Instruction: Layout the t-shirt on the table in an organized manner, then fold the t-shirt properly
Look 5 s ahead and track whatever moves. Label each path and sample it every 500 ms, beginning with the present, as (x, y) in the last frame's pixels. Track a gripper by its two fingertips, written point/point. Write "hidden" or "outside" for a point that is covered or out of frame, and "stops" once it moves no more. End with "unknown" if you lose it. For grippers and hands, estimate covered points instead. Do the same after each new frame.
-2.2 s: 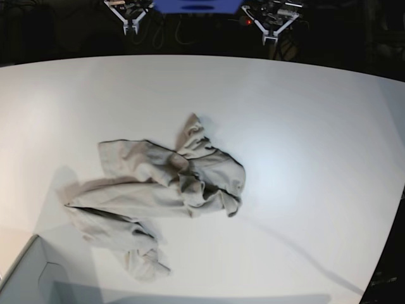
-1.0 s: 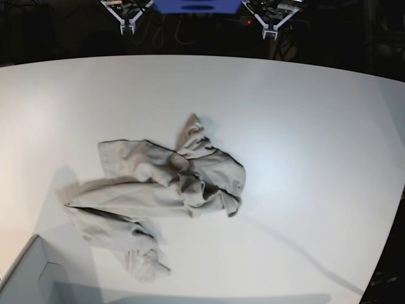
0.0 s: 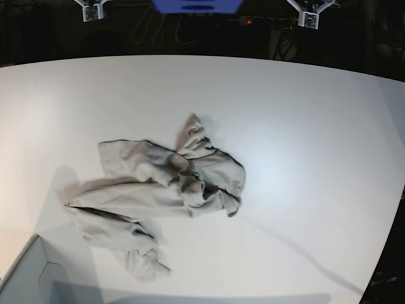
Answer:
grey t-shirt: (159, 193) (159, 193) (159, 193) (159, 193) (174, 188) (212, 174) (249, 161) (259, 157) (259, 157) (261, 164) (263, 176)
robot's left gripper: (292, 19)/(292, 19) (292, 78)/(282, 76) (251, 143)/(239, 142) (221, 132)/(197, 131) (204, 132)/(203, 132) (308, 147)/(307, 147) (342, 119)/(334, 122) (345, 96)/(321, 107) (303, 108)/(283, 114) (304, 141)/(303, 141) (307, 248)/(306, 248)
robot's right gripper: (108, 13)/(107, 13) (98, 40)/(97, 41) (104, 41)/(90, 44) (104, 41)/(90, 44) (105, 40)/(91, 44) (112, 44)/(98, 47) (133, 48)/(119, 51) stops

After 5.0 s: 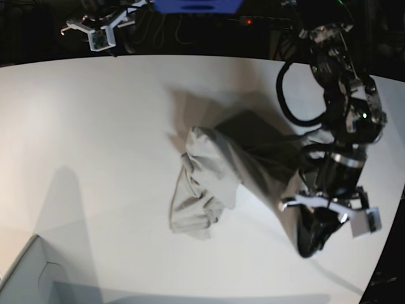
grey t-shirt: (263, 176) (261, 195) (261, 199) (258, 190) (259, 189) (260, 188) (261, 187) (261, 186) (261, 186) (262, 185) (263, 182)
robot's left gripper: (307, 248)/(306, 248) (278, 301)/(277, 301) outside (347, 289)/(323, 303) (388, 166)/(367, 180) (357, 125)/(339, 139) (341, 131)/(340, 132) (342, 124)/(341, 125) (342, 123)/(341, 124) (342, 123)/(341, 124) (359, 110)/(358, 111)
robot's right gripper: (132, 49)/(118, 52) (133, 51)/(119, 55) (133, 52)/(119, 56) (133, 53)/(119, 56) (133, 64)/(119, 68) (152, 102)/(137, 106) (168, 141)/(154, 145) (197, 143)/(174, 150) (205, 151)/(183, 158) (191, 163)/(188, 164) (188, 240)/(186, 240)

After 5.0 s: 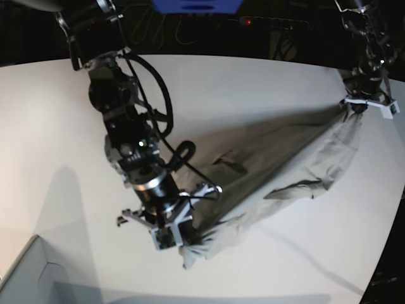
grey t-shirt: (263, 182) (265, 179) (265, 179) (265, 179) (265, 179) (265, 179) (265, 179) (273, 182) (278, 183) stops
robot's left gripper: (359, 110)/(358, 111) (367, 113)/(366, 114) (368, 113)/(367, 114) (367, 113)/(366, 114) (367, 113)/(366, 113) (367, 113)/(366, 113) (368, 113)/(367, 114) (367, 112)/(366, 112) stops
robot's right gripper: (188, 240)/(186, 240) (240, 263)/(236, 266) (208, 244)/(183, 255) (198, 172)/(173, 180) (190, 184)/(168, 193) (206, 182)/(184, 195) (193, 193)/(192, 194) (209, 256)/(209, 256) (227, 239)/(217, 245) (214, 232)/(195, 240) (216, 234)/(200, 241)

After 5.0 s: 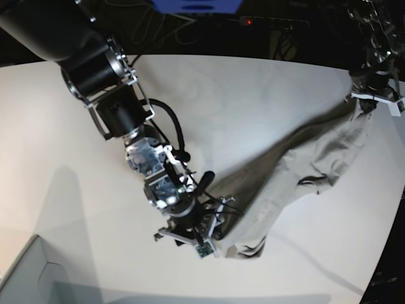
grey t-shirt: (278, 181) (269, 179) (259, 177) (254, 166) (250, 157) (248, 156) (247, 157) stops
robot's left gripper: (368, 109)/(367, 110) (373, 107)/(372, 108) (378, 115)/(377, 116) (379, 118)/(378, 118) (379, 119)/(378, 119) (379, 119)/(378, 120) (378, 119)/(377, 119) (379, 121)/(378, 122) (379, 121)/(378, 122) (379, 121)/(377, 121) (375, 119)/(374, 120)
robot's right gripper: (216, 234)/(200, 241) (207, 238)/(206, 239) (172, 207)/(170, 208) (163, 151)/(155, 156) (153, 137)/(129, 151) (162, 121)/(139, 133) (150, 176)/(132, 184) (146, 154)/(126, 160) (139, 150)/(121, 156) (144, 151)/(126, 156) (140, 152)/(130, 155)

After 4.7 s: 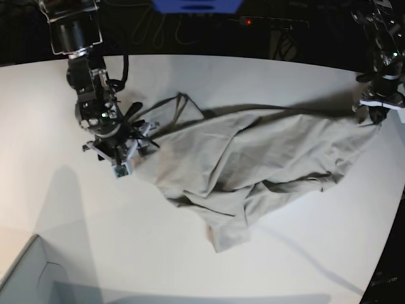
robot's right gripper: (143, 151)/(125, 156) (134, 155)/(132, 155) (135, 171)/(133, 172) (129, 149)/(121, 151) (130, 159)/(115, 162) (124, 157)/(123, 157) (123, 148)/(121, 148) (128, 136)/(106, 144) (129, 137)/(108, 147) (141, 142)/(121, 153) (140, 151)/(125, 159)

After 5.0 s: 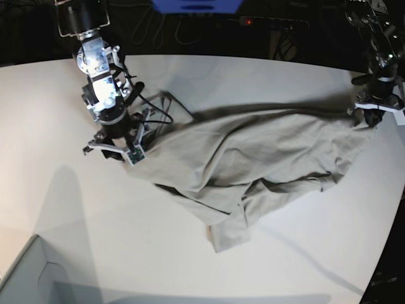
grey t-shirt: (241, 158) (234, 166) (228, 174) (212, 222) (202, 272) (210, 275) (207, 250) (201, 226) (208, 223) (219, 225) (221, 225)
robot's left gripper: (373, 122)/(372, 123) (374, 125)/(373, 126) (389, 184)/(388, 185) (379, 277)/(377, 278) outside outside outside outside outside (352, 272)/(335, 281) (323, 200)/(308, 206)
robot's right gripper: (140, 151)/(125, 159) (130, 144)/(129, 145) (117, 202)/(115, 203) outside outside outside outside outside outside (82, 269)/(57, 268) (100, 218)/(75, 219)

